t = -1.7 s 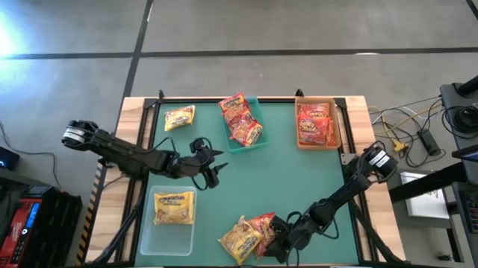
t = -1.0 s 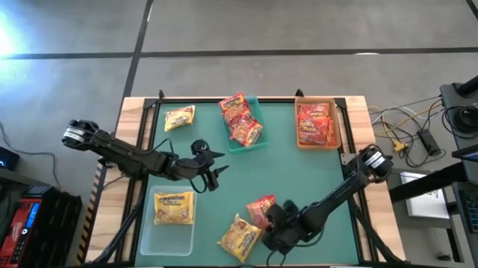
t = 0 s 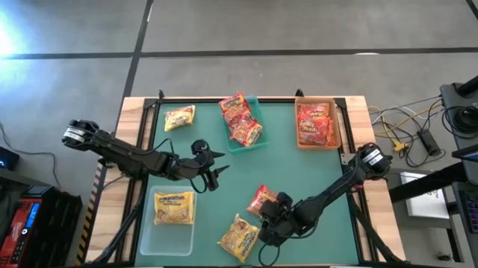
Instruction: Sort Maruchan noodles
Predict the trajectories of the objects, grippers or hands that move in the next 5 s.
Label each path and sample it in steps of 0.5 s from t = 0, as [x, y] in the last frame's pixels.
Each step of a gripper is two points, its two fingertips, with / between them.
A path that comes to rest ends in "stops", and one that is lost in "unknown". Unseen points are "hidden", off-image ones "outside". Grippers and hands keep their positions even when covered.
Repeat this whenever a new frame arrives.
red ramen packet: [266, 204] [266, 204] [267, 204] [271, 201] [275, 196] [277, 193] [276, 193] [273, 191] [264, 187] stops
robot's left gripper: [225, 155]/[229, 165] [225, 155]/[229, 165] [225, 155]/[229, 165] [225, 155]/[229, 165] [225, 155]/[229, 165] [225, 159]/[229, 169] [234, 182]/[235, 192] [237, 183]/[238, 193] [238, 184]/[239, 193] [233, 187]/[235, 194] [233, 188]/[235, 196]
robot's right gripper: [261, 220]/[265, 212] [261, 218]/[265, 210] [262, 214]/[267, 206] [253, 225]/[257, 217] [265, 210]/[270, 202] [267, 197]/[272, 190] [290, 202]/[294, 194] [283, 209]/[287, 201] [255, 204]/[261, 197] [272, 195]/[277, 188] [264, 202]/[270, 195]

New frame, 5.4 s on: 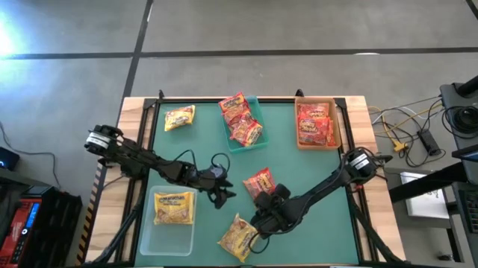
robot's left gripper: [233, 187]/[235, 195] [233, 184]/[236, 192] [236, 188]/[240, 195] [242, 182]/[246, 188] [244, 180]/[248, 186] [245, 180]/[249, 186] [244, 179]/[248, 186] [244, 176]/[248, 183] [244, 176]/[248, 183] [245, 182]/[248, 189] [251, 192]/[253, 202]
robot's right gripper: [258, 206]/[264, 198] [245, 200]/[251, 193] [262, 196]/[268, 189] [276, 188]/[283, 183] [274, 188]/[281, 183] [270, 191]/[276, 186] [270, 190]/[275, 185] [271, 193]/[277, 190] [261, 197]/[266, 195] [271, 191]/[277, 188] [273, 178]/[279, 175]

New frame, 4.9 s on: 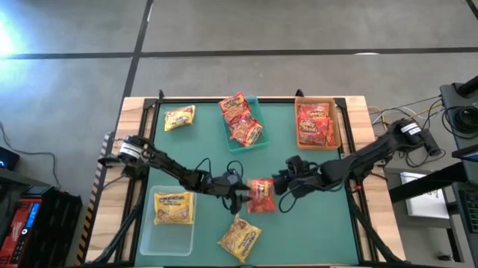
red ramen packet: [261, 195] [262, 195] [264, 195] [264, 195] [264, 195] [264, 196] [264, 198] [267, 198] [274, 192] [280, 187] [281, 187]
robot's left gripper: [250, 190]/[252, 198] [252, 192]/[252, 202] [255, 193]/[256, 203] [255, 193]/[255, 203] [255, 193]/[255, 203] [254, 193]/[255, 203] [255, 193]/[255, 203] [255, 193]/[256, 203] [262, 183]/[264, 192] [267, 184]/[269, 193] [266, 183]/[269, 192]
robot's right gripper: [273, 176]/[279, 172] [269, 194]/[275, 191] [269, 200]/[275, 197] [272, 201]/[278, 198] [271, 195]/[277, 192] [267, 197]/[272, 193] [267, 197]/[272, 193] [271, 207]/[279, 203] [278, 191]/[287, 187] stops

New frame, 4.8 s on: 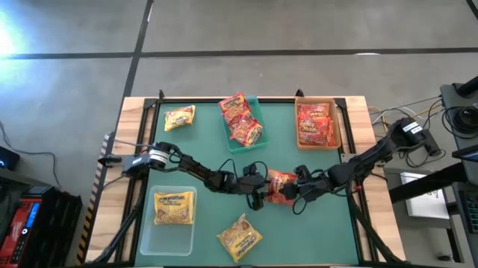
red ramen packet: [281, 187] [282, 188] [281, 187] [280, 186] [280, 186] [280, 179] [282, 162] [296, 133] [305, 121] [310, 121] [311, 127]
robot's left gripper: [266, 183]/[269, 192] [267, 183]/[269, 192] [267, 183]/[269, 192] [268, 183]/[270, 192] [268, 177]/[271, 186] [260, 161]/[264, 170] [255, 157]/[260, 165] [254, 157]/[259, 166] [250, 158]/[255, 166] stops
robot's right gripper: [279, 191]/[287, 189] [281, 195]/[290, 193] [282, 191]/[290, 188] [277, 189]/[285, 186] [278, 189]/[283, 186] [278, 187]/[282, 184] [277, 165]/[281, 161] [293, 126]/[298, 124] [308, 128]/[314, 126] [312, 128]/[318, 124] [307, 128]/[315, 125]

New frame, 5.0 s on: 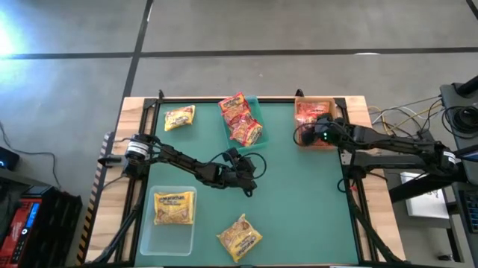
yellow ramen packet: [179, 118] [179, 118] [179, 118] [179, 118] [179, 118] hidden hidden hidden hidden [202, 157] [203, 159]
robot's left gripper: [250, 158]/[255, 166] [243, 143]/[249, 151] [220, 122]/[226, 129] [196, 115]/[202, 122] [177, 119]/[184, 125] [177, 119]/[183, 125] [174, 118]/[180, 122] [175, 120]/[178, 122] [188, 128]/[188, 128] [200, 152]/[200, 152] [196, 162]/[196, 162]
robot's right gripper: [307, 128]/[315, 125] [306, 116]/[314, 114] [295, 124]/[303, 120] [282, 138]/[289, 133] [276, 141]/[283, 135] [276, 141]/[283, 136] [276, 141]/[283, 136] [276, 141]/[283, 136] [276, 141]/[283, 136] [279, 141]/[286, 136] [270, 153]/[276, 147]

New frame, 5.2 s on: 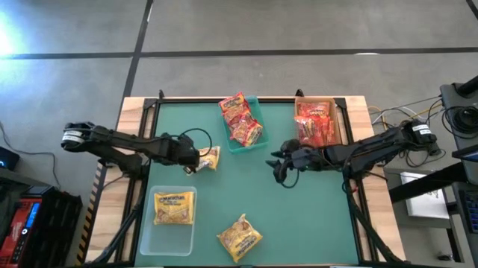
yellow ramen packet: [203, 160] [202, 161] [226, 167] [230, 168] [236, 171] [247, 179] stops
robot's left gripper: [184, 152]/[184, 152] [189, 152]/[189, 152] [212, 167]/[212, 167] [221, 166]/[221, 166] [222, 163]/[222, 163] [232, 181]/[232, 181] [243, 188]/[243, 188] stops
robot's right gripper: [266, 161]/[271, 154] [257, 178]/[261, 170] [257, 183]/[261, 176] [259, 188]/[263, 182] [258, 184]/[262, 178] [260, 181]/[264, 175] [261, 171]/[265, 165] [256, 171]/[261, 166] [255, 174]/[260, 167] [254, 171]/[261, 163] [250, 175]/[256, 167]

